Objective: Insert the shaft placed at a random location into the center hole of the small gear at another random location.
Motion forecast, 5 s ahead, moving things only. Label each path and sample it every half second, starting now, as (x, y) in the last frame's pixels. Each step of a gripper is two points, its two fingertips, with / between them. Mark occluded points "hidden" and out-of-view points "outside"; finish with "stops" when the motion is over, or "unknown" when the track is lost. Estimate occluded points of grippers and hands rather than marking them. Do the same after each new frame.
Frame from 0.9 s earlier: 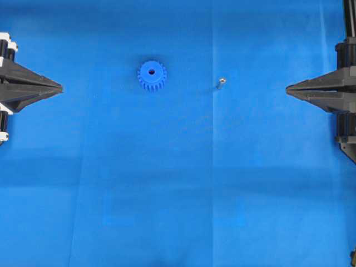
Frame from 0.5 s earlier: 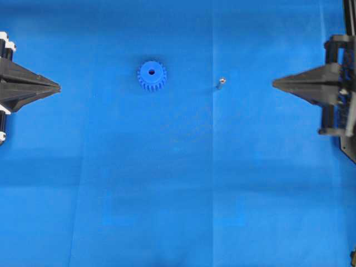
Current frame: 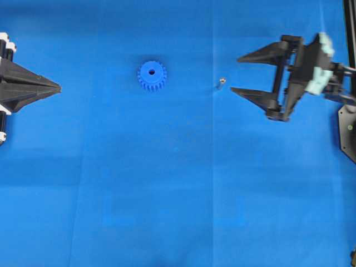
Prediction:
small metal shaft: (221, 83) (221, 83) (221, 83) (221, 79) (221, 74) (198, 68) (169, 62) (149, 61) (149, 65) (151, 69) (152, 71)
robot's right gripper: (232, 88)/(239, 57) (216, 88)/(225, 66) (219, 81)/(221, 75) (219, 80)/(220, 77) (218, 71)/(219, 68) (204, 67)/(205, 64) (153, 60)/(154, 56) (143, 57)/(144, 54) (145, 64)/(146, 61) (145, 67)/(146, 64) (147, 69)/(148, 66)

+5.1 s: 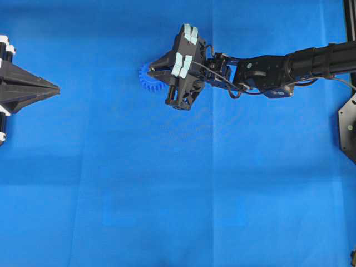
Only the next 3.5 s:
robot's right gripper: (147, 69)/(148, 66) (147, 69)/(148, 67) (145, 76)/(150, 63) (142, 87)/(152, 59) (140, 75)/(150, 44) (143, 76)/(153, 44) (186, 84)/(195, 52) (220, 88)/(227, 54)

